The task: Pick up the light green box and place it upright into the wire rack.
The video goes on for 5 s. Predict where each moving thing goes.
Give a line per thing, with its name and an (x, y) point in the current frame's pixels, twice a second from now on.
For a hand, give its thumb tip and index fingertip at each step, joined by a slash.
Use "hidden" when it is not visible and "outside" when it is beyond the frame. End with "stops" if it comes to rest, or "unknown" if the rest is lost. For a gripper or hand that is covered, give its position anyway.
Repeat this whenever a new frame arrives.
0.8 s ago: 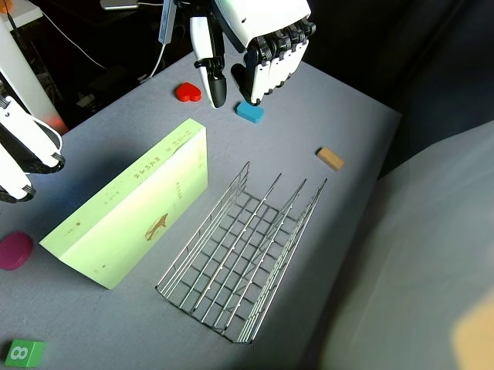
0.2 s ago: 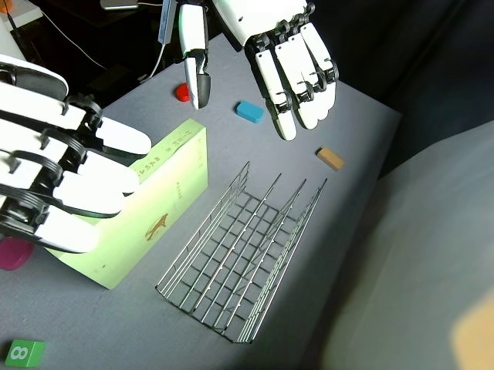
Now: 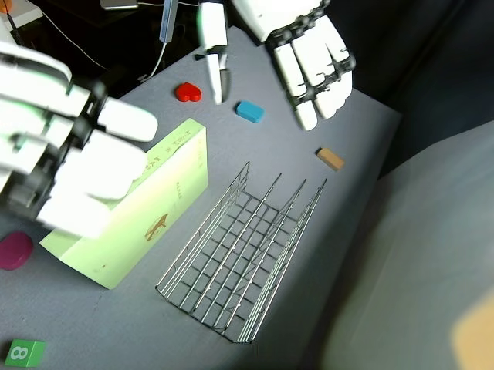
light green box: (134, 203) (134, 203) (134, 203) (134, 203) (135, 203) (136, 204) (130, 202) (124, 197) (144, 190) (168, 184) (190, 189)
left white robot hand: (69, 79)/(156, 129) (127, 123)/(198, 137) (120, 143)/(211, 159) (127, 163)/(220, 177) (132, 167)/(202, 178) (136, 170)/(183, 179) (131, 166)/(173, 174) (128, 153)/(174, 162) (149, 128)/(205, 137) (176, 112)/(237, 123) (196, 129)/(248, 140)
right white robot hand: (220, 103)/(310, 129) (243, 91)/(330, 110) (254, 86)/(340, 101) (255, 86)/(340, 100) (256, 85)/(340, 101) (257, 85)/(340, 101) (257, 85)/(340, 101) (259, 84)/(341, 100) (262, 82)/(343, 97) stops

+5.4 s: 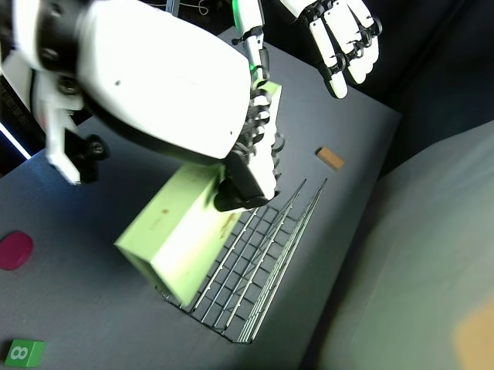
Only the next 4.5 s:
light green box: (207, 193) (222, 197) (219, 211) (213, 222) (211, 226) (213, 226) stops
left white robot hand: (212, 143)/(256, 153) (225, 152)/(266, 162) (220, 172)/(258, 185) (215, 189)/(251, 199) (212, 192)/(254, 202) (211, 185)/(270, 195) (210, 178)/(285, 188) (163, 153)/(257, 159) (83, 154)/(167, 158) (50, 166)/(120, 183)
right white robot hand: (263, 82)/(340, 97) (263, 82)/(341, 97) (261, 82)/(341, 97) (253, 84)/(333, 101) (236, 89)/(318, 109) (220, 94)/(301, 117) (204, 98)/(284, 125) (195, 102)/(274, 130) (192, 103)/(261, 130) (193, 103)/(249, 127)

